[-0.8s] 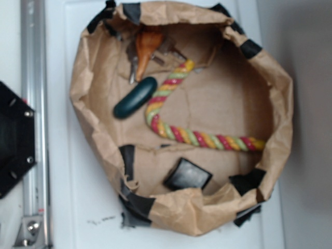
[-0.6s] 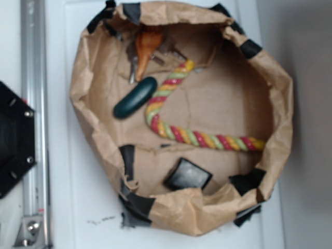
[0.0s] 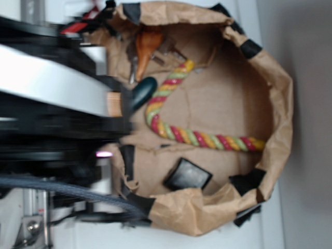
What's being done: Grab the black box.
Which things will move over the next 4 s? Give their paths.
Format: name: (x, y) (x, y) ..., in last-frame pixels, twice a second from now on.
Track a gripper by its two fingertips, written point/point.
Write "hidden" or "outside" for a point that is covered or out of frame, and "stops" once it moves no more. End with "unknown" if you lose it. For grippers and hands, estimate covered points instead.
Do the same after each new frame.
robot gripper: (96, 80)/(93, 135) (170, 79)/(164, 131) (176, 99)/(167, 148) (183, 118)/(171, 165) (183, 125)/(170, 171) (184, 128)/(171, 175) (197, 145)/(181, 189) (201, 161)/(185, 196) (187, 127)/(175, 157)

